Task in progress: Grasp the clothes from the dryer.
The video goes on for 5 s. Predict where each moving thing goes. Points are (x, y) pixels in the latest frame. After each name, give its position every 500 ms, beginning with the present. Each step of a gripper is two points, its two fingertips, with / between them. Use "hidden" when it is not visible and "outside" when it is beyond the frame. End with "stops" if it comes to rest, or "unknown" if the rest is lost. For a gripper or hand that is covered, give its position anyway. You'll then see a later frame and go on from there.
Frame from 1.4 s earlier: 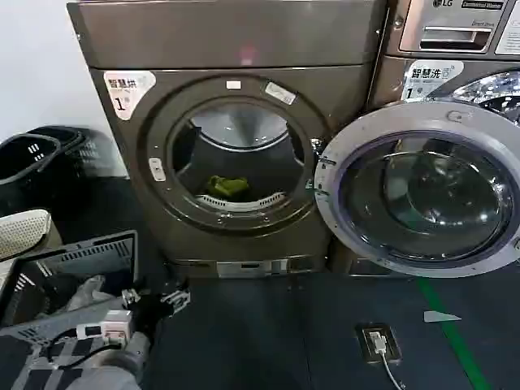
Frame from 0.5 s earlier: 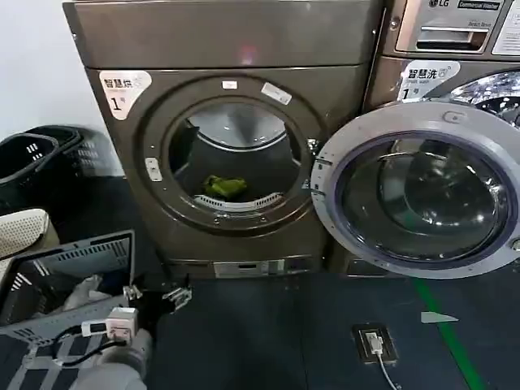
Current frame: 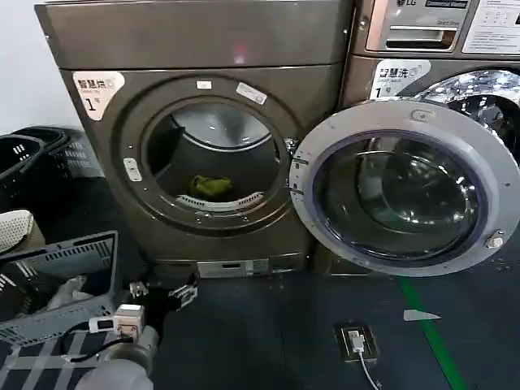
yellow-green cloth: (210, 187) (207, 187) (203, 186) (200, 186) (201, 191) (199, 196) (196, 205) (195, 213) (192, 218) stops
robot's left gripper: (156, 270)/(189, 271) (156, 265)/(189, 267) (152, 257)/(185, 258) (155, 248)/(189, 250) (155, 246)/(189, 248) (155, 245)/(189, 247) (155, 244)/(189, 246) (155, 244)/(189, 246) (155, 243)/(189, 244) (166, 229)/(198, 230) (178, 208)/(207, 209)

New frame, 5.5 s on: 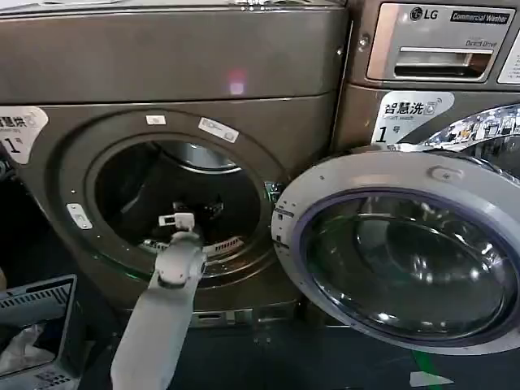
robot's left gripper: (190, 192)/(216, 192) (194, 177)/(218, 178) (199, 174)/(221, 177) (211, 175)/(231, 182) (224, 187)/(239, 201) (228, 199)/(234, 218) (216, 211)/(217, 232) (208, 218)/(205, 238) (195, 229)/(191, 249) (188, 236)/(183, 256) (182, 240)/(178, 260)

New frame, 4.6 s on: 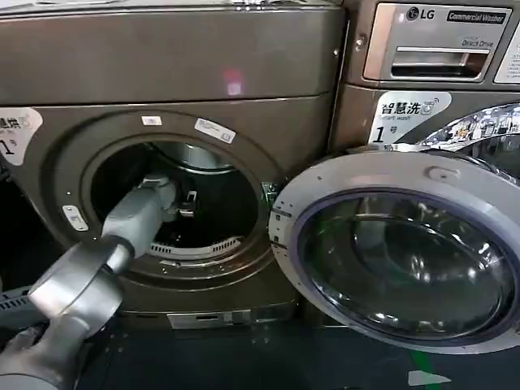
yellow-green cloth: (188, 222) (188, 223) (187, 224) (190, 223) (197, 220) (205, 217) (211, 208) (216, 197) (210, 195) (196, 198) (195, 206)
robot's left gripper: (187, 237)/(181, 257) (182, 242)/(178, 259) (180, 250)/(180, 250) (182, 250)/(182, 250) (197, 237)/(197, 237) (218, 213)/(218, 213) (222, 194)/(222, 194) (220, 179)/(220, 179) (199, 175)/(199, 175) (191, 182)/(191, 182) (191, 189)/(191, 189)

